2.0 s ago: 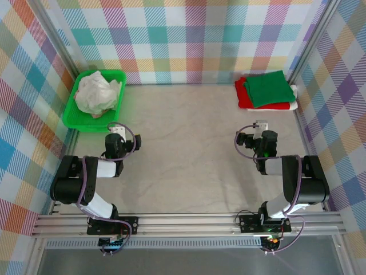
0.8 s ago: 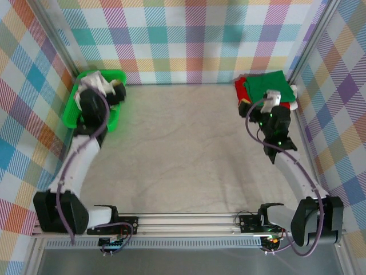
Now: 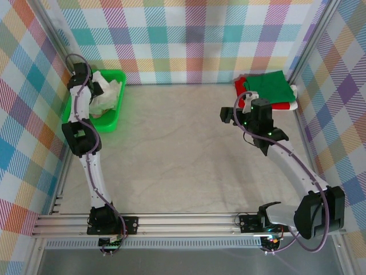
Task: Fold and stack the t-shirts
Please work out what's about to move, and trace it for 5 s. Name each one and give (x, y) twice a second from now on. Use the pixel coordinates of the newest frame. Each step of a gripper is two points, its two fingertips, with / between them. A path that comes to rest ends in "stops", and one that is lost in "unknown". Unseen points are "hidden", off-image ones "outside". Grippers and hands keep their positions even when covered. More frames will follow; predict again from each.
white t-shirt with red print: (98, 95) (100, 93) (93, 77) (113, 70) (174, 117) (189, 142) (187, 142) (181, 141) (185, 130) (190, 138) (199, 150)
robot's left gripper: (88, 96)/(98, 92) (93, 84)/(93, 84) (76, 38)/(76, 38) outside (173, 36)/(180, 36) (147, 120)/(160, 120) (152, 158)/(157, 157) (148, 143)/(148, 143) (118, 108)/(118, 108) (129, 118)/(129, 118) (130, 134)/(139, 130)
robot's right gripper: (224, 109)/(244, 110) (224, 109)/(244, 109) (223, 107)/(242, 108) (222, 104)/(241, 105) (226, 103)/(246, 106) (211, 123)/(225, 124) (195, 144)/(199, 145) (206, 119)/(206, 119) (238, 93)/(238, 93) (264, 103)/(264, 103) (219, 82)/(219, 82)

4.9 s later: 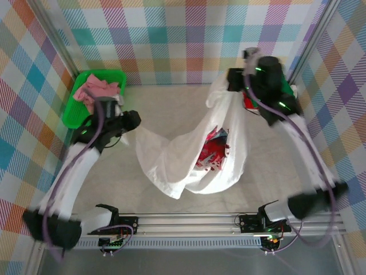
white t-shirt with red print: (197, 149) (204, 155) (204, 155) (204, 155) (204, 155) (204, 155) (204, 154) (201, 151) (194, 145) (186, 139) (187, 144)
robot's left gripper: (130, 120)/(137, 117) (152, 145)/(163, 146) (195, 165)/(205, 173) (190, 177)/(198, 183) (190, 179)/(199, 186) (190, 178)/(192, 180) (187, 175)/(187, 175) (142, 136)/(142, 137) (99, 127)/(100, 127) (110, 88)/(110, 88) (123, 92)/(131, 92)
robot's right gripper: (231, 71)/(231, 71) (210, 94)/(210, 94) (212, 97)/(212, 97) (212, 101)/(212, 101) (213, 102)/(213, 102) (214, 101)/(214, 101) (217, 102)/(217, 102) (236, 99)/(236, 99) (281, 115)/(281, 115) (268, 72)/(268, 72) (218, 54)/(229, 56)

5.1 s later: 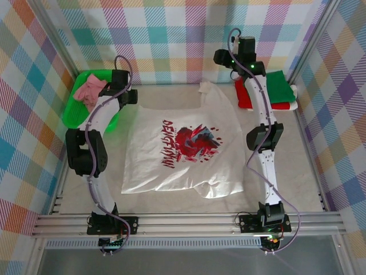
white t-shirt with red print: (188, 146) (188, 146) (187, 144) (187, 141) (187, 135) (187, 133) (187, 133) (185, 131) (184, 130) (183, 129) (182, 127)
robot's left gripper: (123, 95)/(132, 95) (131, 125)/(140, 124) (134, 140)/(141, 137) (133, 123)/(139, 120) (132, 111)/(139, 107) (135, 155)/(144, 152) (141, 164)/(147, 161) (137, 160)/(144, 157) (137, 159)/(144, 157) (138, 153)/(145, 150) (135, 151)/(143, 148)
robot's right gripper: (216, 55)/(227, 57) (225, 96)/(236, 99) (228, 123)/(237, 126) (221, 113)/(227, 116) (220, 105)/(227, 109) (230, 159)/(238, 163) (224, 178)/(229, 181) (218, 158)/(221, 160) (217, 154)/(217, 154) (208, 125)/(208, 125) (206, 126)/(213, 129)

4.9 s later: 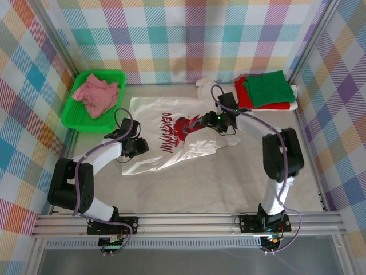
white t-shirt with red print: (182, 127) (182, 127) (183, 129) (185, 130) (186, 132) (189, 138) stops
robot's left gripper: (137, 151)/(144, 148) (133, 152)/(141, 149) (133, 154)/(140, 151) (132, 154)/(140, 150) (124, 164)/(134, 160) (122, 179)/(133, 173) (122, 178)/(130, 171) (125, 173)/(125, 173) stops
robot's right gripper: (203, 123)/(210, 127) (210, 148)/(218, 152) (209, 151)/(212, 153) (215, 150)/(215, 150) (239, 172)/(239, 172) (260, 190)/(266, 195) (243, 183)/(253, 189) (240, 191)/(253, 199) (236, 195)/(237, 196) (236, 184)/(236, 184) (238, 173)/(238, 173)

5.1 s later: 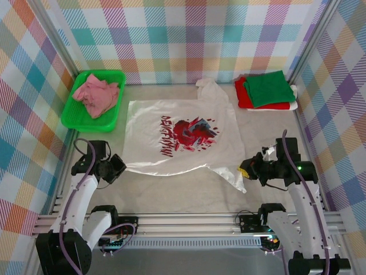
white t-shirt with red print: (187, 136) (186, 129) (186, 128) stops
robot's left gripper: (123, 169)/(123, 168) (123, 149)/(123, 149) (123, 146)/(123, 146) (124, 142)/(124, 142) (119, 136)/(125, 132) (130, 149)/(136, 146) (131, 150)/(137, 147) (131, 150)/(137, 147) (131, 150)/(137, 147) (132, 149)/(138, 146) (130, 145)/(136, 142)
robot's right gripper: (238, 168)/(238, 168) (240, 140)/(240, 140) (240, 129)/(240, 129) (236, 120)/(237, 121) (235, 115)/(239, 120) (238, 139)/(242, 144) (239, 138)/(240, 139) (239, 134)/(242, 138) (241, 131)/(244, 134) (239, 134)/(239, 134) (233, 123)/(234, 123)

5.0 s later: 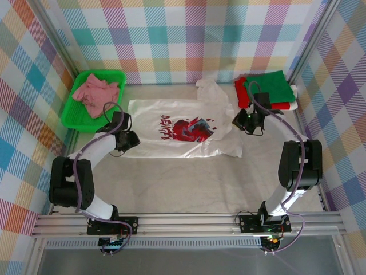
robot's left gripper: (130, 145)/(136, 142) (129, 143)/(135, 140) (128, 144)/(135, 141) (124, 142)/(132, 138) (129, 139)/(138, 135) (139, 136)/(148, 136) (164, 138)/(171, 143) (185, 137)/(189, 144) (186, 143)/(187, 146) (187, 141)/(187, 141) (183, 133)/(185, 136)
robot's right gripper: (234, 124)/(234, 124) (222, 103)/(222, 103) (208, 93)/(211, 94) (215, 108)/(220, 111) (230, 130)/(236, 134) stops

